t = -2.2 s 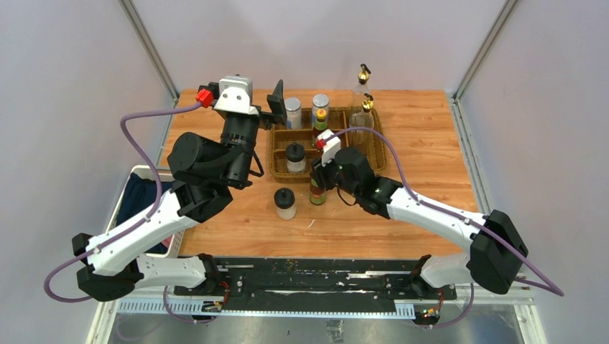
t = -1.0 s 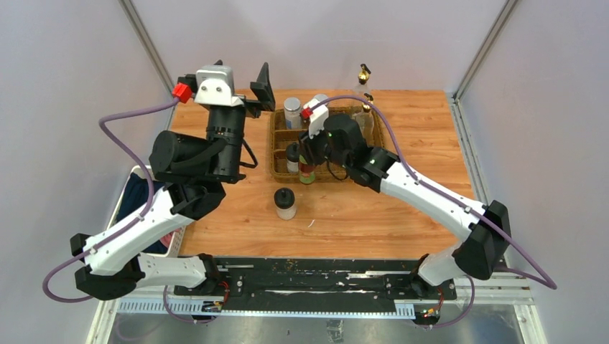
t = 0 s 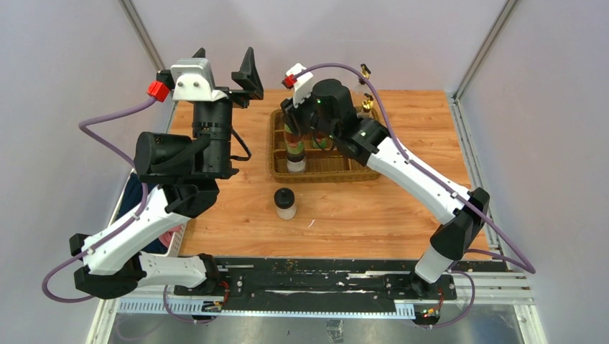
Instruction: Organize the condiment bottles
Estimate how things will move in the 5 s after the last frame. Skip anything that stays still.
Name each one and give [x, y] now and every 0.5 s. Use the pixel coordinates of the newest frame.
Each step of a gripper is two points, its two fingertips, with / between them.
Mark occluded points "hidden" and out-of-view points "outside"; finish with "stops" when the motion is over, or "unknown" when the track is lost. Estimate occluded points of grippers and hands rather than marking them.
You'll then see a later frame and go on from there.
sauce bottle with green label: [293, 139] [289, 122] [290, 112] [290, 118] [291, 121] [292, 125] [293, 128] stops
robot's left gripper: [205, 45]/[251, 46] [206, 45]/[251, 46] [206, 45]/[252, 46] [208, 47]/[253, 48] [212, 50]/[256, 51] [213, 52]/[256, 53] [216, 54]/[257, 55] [218, 56]/[259, 56] [217, 57]/[260, 57] [215, 58]/[260, 57] [218, 65]/[261, 62]
robot's right gripper: [283, 116]/[291, 109] [279, 102]/[287, 95] [280, 92]/[288, 86] [282, 98]/[289, 92] [284, 109]/[291, 104] [285, 108]/[292, 103] [286, 115]/[293, 110] [286, 118]/[292, 113] [287, 119]/[295, 113] [284, 118]/[297, 108] [287, 90]/[303, 78]

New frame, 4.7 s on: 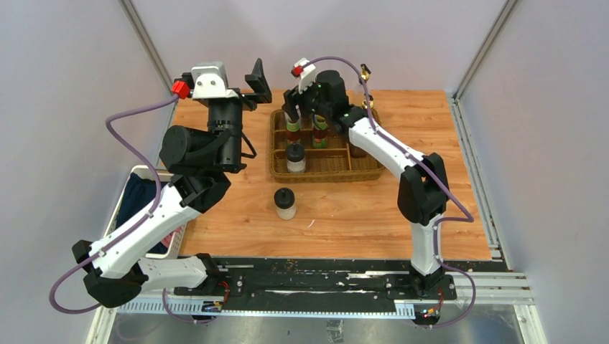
robot's left gripper: [215, 59]/[259, 58] [226, 73]/[265, 69] [249, 126]/[281, 126] [255, 156]/[286, 160] [265, 180]/[294, 193] [263, 188]/[291, 201] [269, 194]/[297, 207] [267, 192]/[295, 202] [272, 195]/[299, 204] stops
robot's right gripper: [283, 108]/[296, 96] [313, 68]/[333, 54] [371, 55]/[401, 44] [377, 70]/[407, 61] [378, 74]/[408, 66] [377, 77]/[406, 69] [374, 87]/[402, 78] stops

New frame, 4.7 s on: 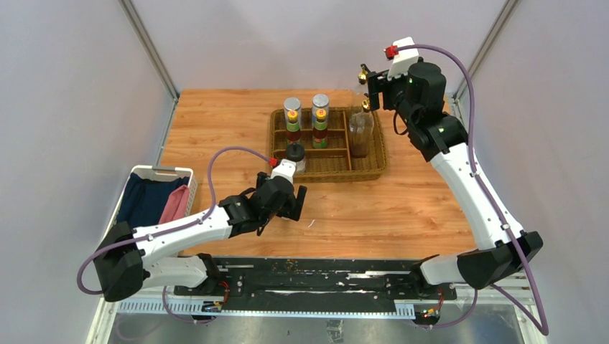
robot's left gripper: [273, 194]/[299, 203] [277, 195]/[296, 202] [279, 196]/[294, 202] [281, 188]/[297, 195] [294, 175]/[310, 185] [318, 162]/[333, 172] [322, 150]/[338, 157] [323, 145]/[339, 150] [318, 145]/[334, 149] [318, 145]/[334, 148] [315, 148]/[331, 151]
robot's right gripper: [371, 88]/[399, 79] [373, 87]/[398, 80] [378, 85]/[398, 79] [382, 82]/[402, 77] [394, 79]/[416, 76] [410, 71]/[432, 71] [414, 67]/[436, 67] [411, 67]/[433, 67] stops

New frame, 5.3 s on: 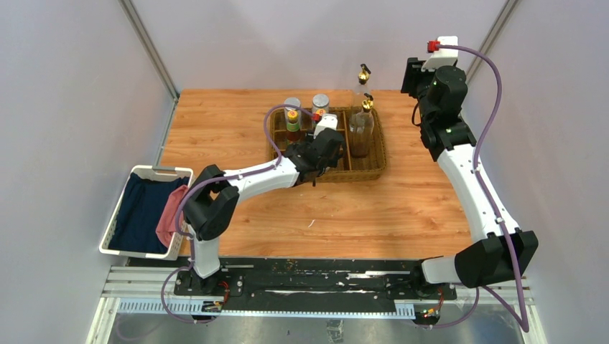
robot's left gripper: [315, 150]/[331, 153] [315, 151]/[330, 153] [312, 149]/[335, 151] [312, 148]/[335, 151] [314, 140]/[338, 142] [313, 140]/[338, 142] [310, 147]/[333, 149] [308, 149]/[331, 149] [307, 150]/[331, 151] [312, 149]/[338, 152] [319, 141]/[347, 144]

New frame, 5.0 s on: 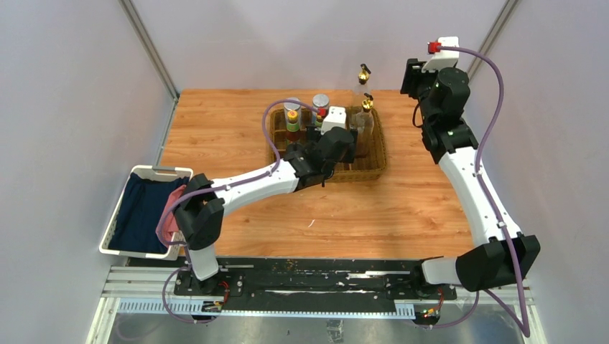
robot's left gripper: [319, 141]/[347, 144] [297, 148]/[326, 149] [286, 153]/[314, 152] [285, 154]/[312, 152] [285, 155]/[311, 152] [285, 154]/[309, 151] [288, 152]/[304, 150] [287, 152]/[303, 150] [286, 152]/[302, 150] stops

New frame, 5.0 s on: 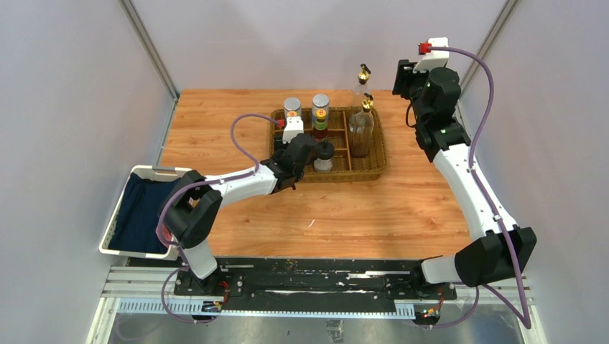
robot's left gripper: [284, 150]/[301, 149] [278, 153]/[303, 151] [283, 141]/[310, 140] [314, 147]/[341, 149] [312, 136]/[341, 140] [265, 116]/[300, 114] [261, 118]/[296, 117] [256, 118]/[291, 117] stops
robot's right gripper: [398, 71]/[419, 70] [398, 72]/[418, 70] [398, 72]/[418, 70] [400, 70]/[421, 68] [391, 81]/[412, 78] [349, 119]/[368, 112] [325, 145]/[341, 138] [313, 153]/[330, 145] [308, 153]/[332, 143] [314, 151]/[337, 143] [316, 149]/[332, 144]

